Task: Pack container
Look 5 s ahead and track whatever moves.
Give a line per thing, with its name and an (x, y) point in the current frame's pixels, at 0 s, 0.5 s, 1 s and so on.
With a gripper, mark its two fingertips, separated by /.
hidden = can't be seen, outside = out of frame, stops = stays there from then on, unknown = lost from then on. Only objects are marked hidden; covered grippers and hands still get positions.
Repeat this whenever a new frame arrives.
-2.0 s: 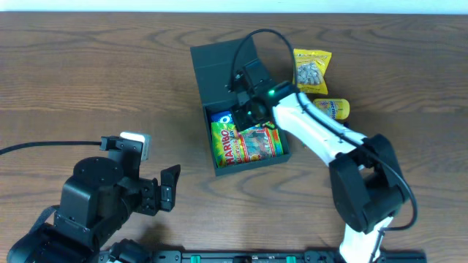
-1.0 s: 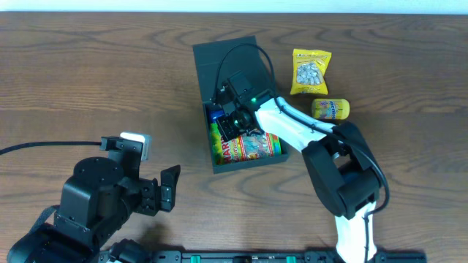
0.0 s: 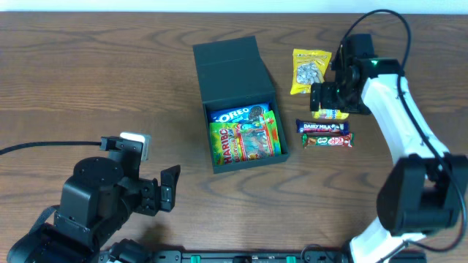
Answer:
yellow Mentos bottle: (331, 109) (331, 109) (331, 109) (331, 109) (331, 109) (329, 106) (328, 104) (323, 105) (299, 110) (274, 114) (267, 127)
robot's right gripper: (313, 106)/(348, 109) (311, 106)/(341, 121) (308, 102)/(327, 130) (325, 97)/(334, 128) (331, 91)/(336, 122) (329, 90)/(332, 117) (328, 95)/(331, 114) (333, 88)/(338, 105) (324, 67)/(338, 79) (262, 100)/(281, 99) (260, 134)/(277, 130)

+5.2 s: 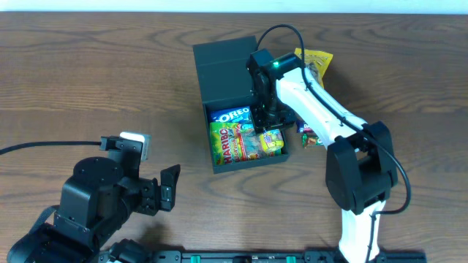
yellow candy bag: (309, 71) (309, 71) (308, 71) (306, 71) (305, 71) (308, 78) (298, 80) (252, 106) (234, 135) (234, 146) (238, 147)
robot's right gripper: (259, 133)/(276, 130) (253, 135)/(281, 130) (252, 111)/(285, 106) (311, 66)/(337, 78) (304, 82)/(314, 89) (310, 93)/(310, 93) (322, 69)/(322, 69) (252, 98)/(252, 98) (224, 117)/(224, 117) (239, 146)/(273, 144) (246, 142)/(246, 142)

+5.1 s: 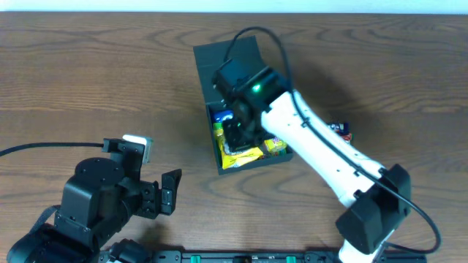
yellow candy bag: (238, 147) (236, 141) stops
robot's right gripper: (240, 147)/(240, 147) (244, 158)/(244, 158) (242, 159)/(242, 159) (243, 137)/(243, 137) (327, 115)/(328, 115) (319, 120)/(330, 135) (310, 119)/(317, 135) (309, 117)/(316, 133) (309, 118)/(315, 134) (312, 121)/(316, 132) (315, 119)/(317, 122)

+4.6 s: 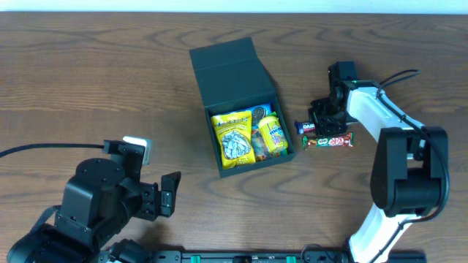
purple Dairy Milk bar: (321, 126) (317, 110) (295, 66) (238, 82) (245, 107) stops
robot's right gripper: (313, 122)/(315, 131) (317, 115)/(318, 117) (291, 73)/(293, 73) (247, 89)/(248, 86) (251, 112)/(254, 83) (259, 98)/(278, 66) (317, 100)/(353, 108) (319, 136)/(343, 154) (318, 130)/(333, 150) (316, 129)/(328, 147) (317, 131)/(326, 144)

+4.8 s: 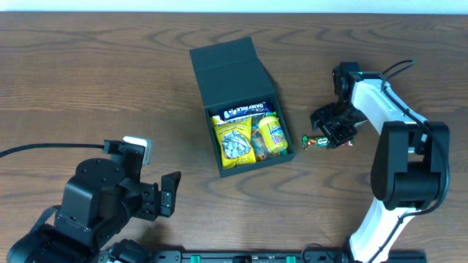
red and green KitKat bar: (328, 140) (326, 136) (324, 132) (309, 85) (250, 93) (249, 101) (243, 115) (242, 118) stops
robot's right gripper: (316, 130)/(328, 147) (319, 132)/(324, 141) (319, 132)/(323, 136) (299, 78)/(304, 79) (250, 94)/(252, 90) (254, 101)/(255, 97) (245, 124)/(246, 96) (248, 113)/(252, 84) (225, 103)/(225, 103) (224, 121)/(224, 121) (228, 120)/(228, 120)

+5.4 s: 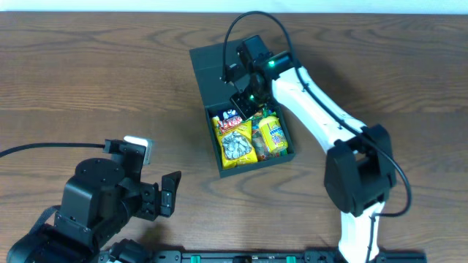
yellow Mentos bottle: (272, 134) (272, 134) (272, 134) (272, 134) (272, 134) (272, 134) (270, 135) (267, 140) (266, 144) stops
robot's left gripper: (137, 164)/(179, 175) (137, 164)/(179, 175) (137, 164)/(179, 175) (141, 160)/(182, 171) (178, 142)/(178, 142) (200, 136)/(200, 135) (211, 137)/(211, 137) (207, 138)/(207, 137) (206, 148)/(206, 147) (205, 152)/(206, 152) (190, 128)/(191, 127)
robot's right gripper: (238, 111)/(238, 111) (230, 120)/(230, 120) (233, 126)/(233, 126) (257, 91)/(257, 91) (310, 116)/(310, 116) (296, 140)/(296, 140) (286, 148)/(286, 148) (280, 155)/(280, 155) (278, 159)/(278, 159) (279, 159)/(279, 159) (299, 129)/(299, 129)

